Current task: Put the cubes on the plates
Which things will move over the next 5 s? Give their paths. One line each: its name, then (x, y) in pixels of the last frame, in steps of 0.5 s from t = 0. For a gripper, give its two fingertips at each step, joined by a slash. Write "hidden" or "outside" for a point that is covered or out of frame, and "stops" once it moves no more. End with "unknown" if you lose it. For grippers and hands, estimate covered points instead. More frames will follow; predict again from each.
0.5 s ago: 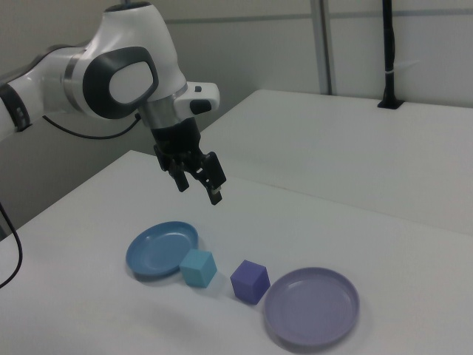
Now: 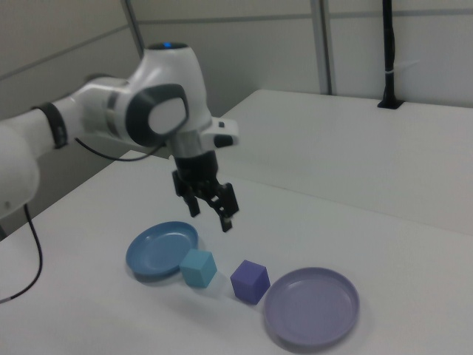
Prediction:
purple cube: (250, 282) (250, 280) (251, 278) (260, 282) (281, 293) (297, 302) stops
light blue cube: (198, 268) (198, 268) (198, 268) (198, 268) (198, 268) (198, 268) (198, 268) (202, 270) (193, 264) (179, 256) (166, 248)
gripper: (227, 230)/(198, 217) (259, 275)/(230, 267) (258, 286)/(230, 281) (269, 270)/(250, 264) (304, 302)/(284, 293) (287, 280)/(258, 264) (214, 253)/(185, 246) (214, 267)/(192, 262) (210, 249)/(193, 246) (162, 235)/(147, 232) (168, 241)/(150, 236)

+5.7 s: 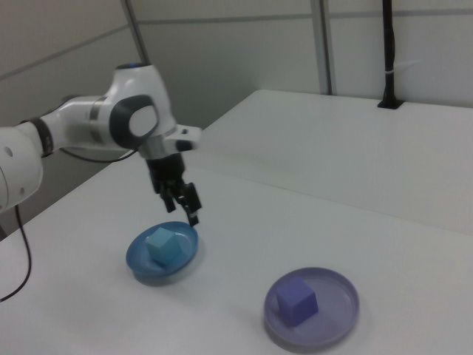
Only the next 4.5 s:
gripper: (194, 225)/(173, 212) (199, 210)/(174, 198) (198, 195)/(169, 182) (212, 196)/(181, 181) (209, 198)/(177, 183) (199, 205)/(168, 190) (197, 205)/(166, 192) (192, 209)/(161, 196) (182, 207)/(150, 196) (181, 206)/(148, 196)

